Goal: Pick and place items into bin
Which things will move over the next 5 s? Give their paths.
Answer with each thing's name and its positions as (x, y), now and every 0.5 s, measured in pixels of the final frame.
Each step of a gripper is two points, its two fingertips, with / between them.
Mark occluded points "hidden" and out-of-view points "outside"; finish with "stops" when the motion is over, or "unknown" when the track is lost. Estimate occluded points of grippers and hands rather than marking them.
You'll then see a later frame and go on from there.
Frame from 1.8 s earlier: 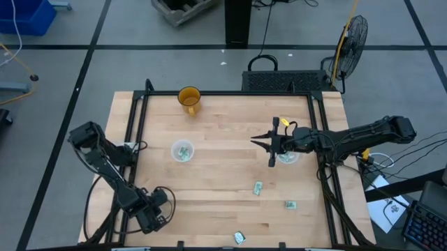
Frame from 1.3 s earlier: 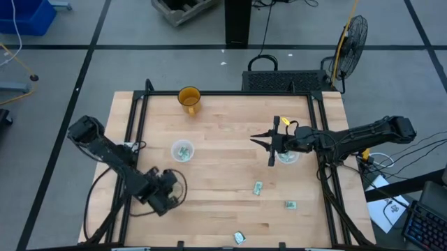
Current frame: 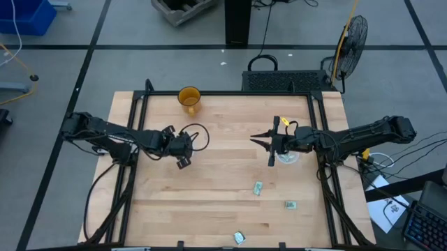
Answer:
robot's left gripper: (185, 145)/(185, 147) (199, 143)/(200, 145) (205, 142)/(206, 144) stops
robot's right gripper: (251, 138)/(251, 136) (251, 141)/(251, 138) (255, 165)/(254, 162) (256, 185)/(254, 182) (257, 191)/(254, 184) (255, 186)/(254, 184) (254, 170)/(253, 170) (280, 148)/(280, 147) (286, 147)/(286, 146) (282, 149)/(283, 149) (282, 150)/(284, 146)

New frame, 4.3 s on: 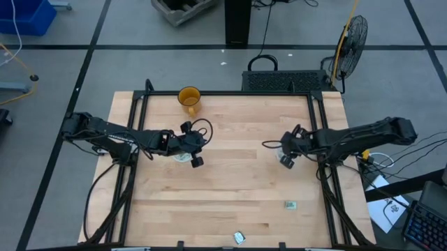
robot's left gripper: (207, 141)/(208, 142) (207, 141)/(208, 142) (207, 141)/(208, 142) (216, 155)/(216, 157) (223, 179)/(222, 181) (236, 198)/(235, 204) (237, 228)/(236, 234) (239, 232)/(238, 238) (238, 231)/(237, 238) (234, 231)/(233, 231) (216, 192)/(216, 192)
robot's right gripper: (285, 149)/(285, 148) (282, 149)/(284, 147) (280, 150)/(282, 146) (269, 146)/(270, 142) (261, 145)/(262, 140) (259, 146)/(259, 142) (259, 146)/(259, 141) (257, 144)/(257, 139) stops

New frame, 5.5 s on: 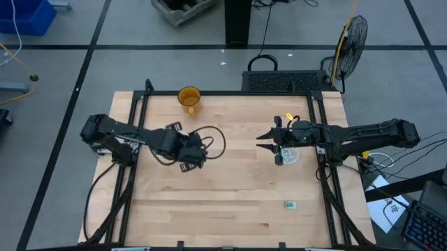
robot's left gripper: (186, 144)/(187, 145) (179, 149)/(179, 149) (184, 149)/(185, 152) (183, 148)/(185, 152) (200, 134)/(201, 139) (202, 131)/(203, 135) (207, 126)/(209, 130) stops
robot's right gripper: (257, 144)/(257, 139) (258, 145)/(258, 140) (257, 145)/(258, 140) (257, 145)/(257, 140) (267, 162)/(266, 158) (290, 189)/(288, 185) (287, 199)/(285, 195) (285, 201)/(283, 196) (288, 206)/(286, 201) (288, 204)/(286, 200) (281, 201)/(281, 201)

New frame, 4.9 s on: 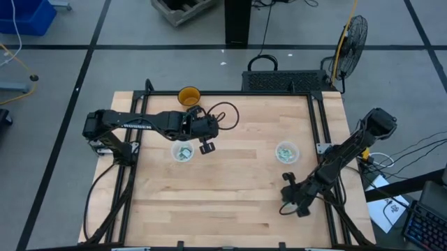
robot's left gripper: (210, 125)/(211, 129) (210, 125)/(212, 129) (210, 125)/(212, 129) (210, 125)/(212, 129) (210, 125)/(212, 129) (191, 121)/(194, 125) (153, 105)/(157, 109) (157, 119)/(159, 122) (151, 124)/(151, 128) (150, 126)/(150, 131) (166, 136)/(166, 141)
robot's right gripper: (283, 202)/(283, 202) (278, 170)/(278, 170) (287, 147)/(287, 147) (287, 150)/(288, 148) (278, 148)/(279, 144) (273, 139)/(274, 135) (295, 130)/(296, 125) (293, 133)/(294, 129) (289, 140)/(290, 136) (288, 142)/(288, 138) (286, 144)/(286, 140)

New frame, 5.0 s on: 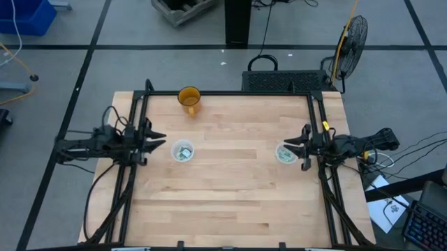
robot's left gripper: (166, 136)/(166, 141) (172, 140)/(172, 144) (174, 142)/(174, 146) stops
robot's right gripper: (286, 144)/(286, 140) (283, 146)/(283, 142) (282, 147)/(282, 143) (280, 152)/(280, 148) stops

